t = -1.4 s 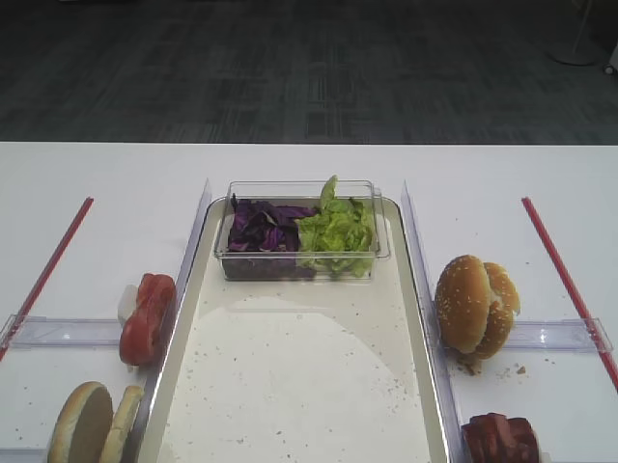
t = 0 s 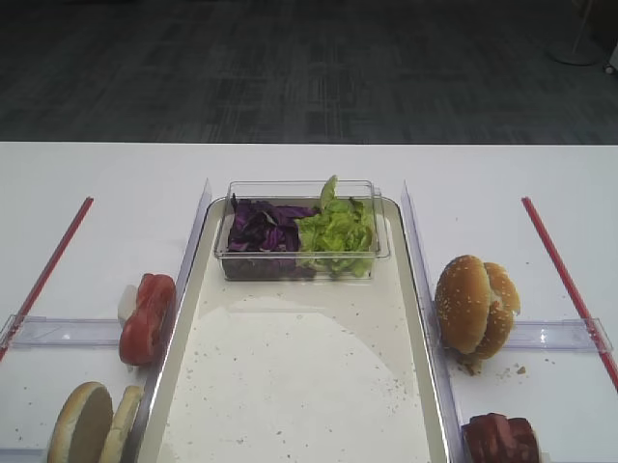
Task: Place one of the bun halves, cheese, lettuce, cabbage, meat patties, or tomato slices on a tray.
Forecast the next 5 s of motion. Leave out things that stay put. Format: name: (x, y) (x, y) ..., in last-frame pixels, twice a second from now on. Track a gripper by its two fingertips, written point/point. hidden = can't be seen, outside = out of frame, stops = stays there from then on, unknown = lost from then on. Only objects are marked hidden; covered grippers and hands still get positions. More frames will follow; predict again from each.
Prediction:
plain bun half: (120, 432) (120, 432) (120, 432) (120, 432) (120, 432) (120, 432) (119, 432) (118, 432) (120, 419) (125, 396) (122, 357)
robot's left gripper: outside outside (5, 381)/(79, 380) (86, 442)/(163, 448) (108, 434)/(180, 442) (106, 426)/(172, 437) (112, 419)/(152, 425) (125, 421)/(137, 423) (123, 422)/(130, 424) (125, 371)/(131, 372) (120, 330)/(126, 330)

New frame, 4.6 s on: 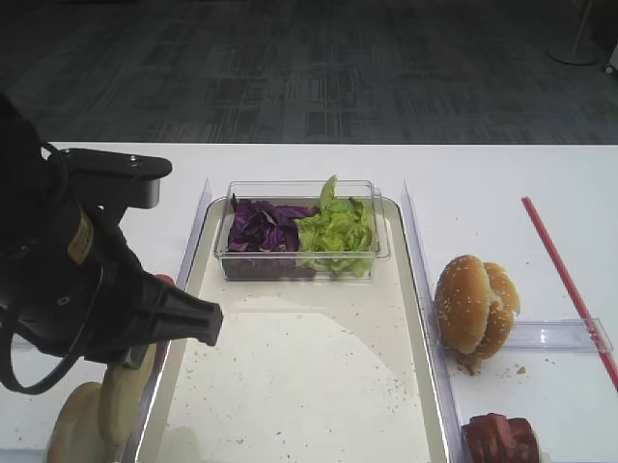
plain bun half: (127, 390) (122, 349) (133, 330) (202, 326) (311, 322) (316, 327) (305, 353) (299, 376) (295, 381) stops
robot's left gripper: (130, 356)/(136, 357) (114, 328)/(120, 328) (136, 304)/(142, 304) (199, 302)/(205, 303) (298, 287)/(303, 287) (302, 281)/(307, 281) (291, 327)/(296, 326) (263, 334)/(307, 327) (246, 333)/(304, 322) (248, 309)/(307, 298) (242, 267)/(303, 253)

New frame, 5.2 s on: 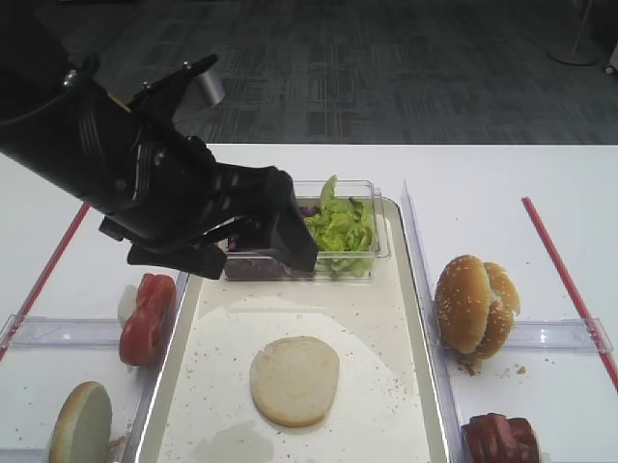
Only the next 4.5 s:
robot's left gripper: (229, 265)/(292, 253) (123, 283)/(187, 298) (89, 275)/(155, 288) outside/(10, 257) outside outside outside outside stops

